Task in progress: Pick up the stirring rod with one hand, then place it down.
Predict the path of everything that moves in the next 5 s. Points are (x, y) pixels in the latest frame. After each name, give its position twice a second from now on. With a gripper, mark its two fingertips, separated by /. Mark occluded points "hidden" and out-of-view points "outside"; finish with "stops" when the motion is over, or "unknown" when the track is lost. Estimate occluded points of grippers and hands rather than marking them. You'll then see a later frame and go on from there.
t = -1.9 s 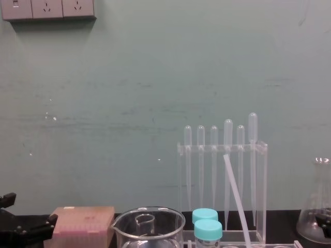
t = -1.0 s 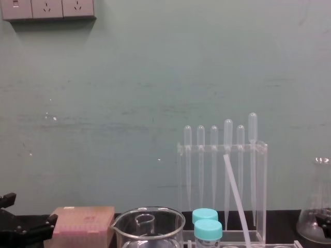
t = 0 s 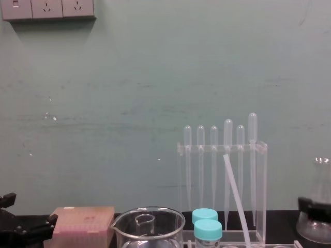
white stirring rod: (243, 224) (243, 224) (243, 224) (243, 224) (243, 224) (244, 224) (246, 212) (252, 148) (257, 133) (263, 119) (264, 117)
right black gripper: (300, 204)/(330, 190) (255, 191)/(283, 177) (213, 196)/(240, 180) (208, 194)/(235, 178) (216, 190)/(232, 181) (224, 187)/(229, 184) (228, 175)/(233, 172) (239, 111)/(245, 108) (245, 96)/(251, 93) (250, 81)/(256, 78) (252, 79)/(258, 77)

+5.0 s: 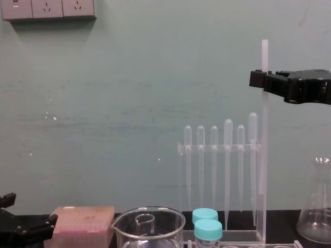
white stirring rod: (264, 117) (266, 120) (266, 122) (266, 124) (266, 126) (265, 127) (264, 127) (263, 140) (261, 171) (255, 188) (258, 209)
right black gripper: (252, 79)/(258, 77) (253, 82)/(260, 80) (253, 85)/(260, 82) (253, 87)/(260, 84) (253, 88)/(260, 86) (252, 89)/(258, 86) (251, 89)/(257, 86) (250, 102)/(256, 100) (247, 133)/(253, 130) (241, 150)/(246, 147) (243, 172)/(248, 169)

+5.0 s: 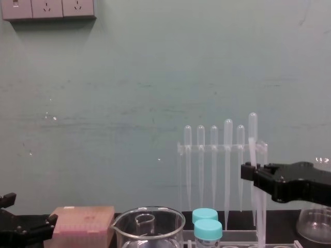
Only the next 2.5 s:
white stirring rod: (258, 209) (258, 224) (257, 224) (247, 227) (241, 228) (241, 228)
right black gripper: (243, 172)/(248, 169) (242, 188)/(247, 184) (241, 188)/(248, 184) (233, 190)/(252, 181) (240, 190)/(269, 178) (259, 187)/(291, 176)

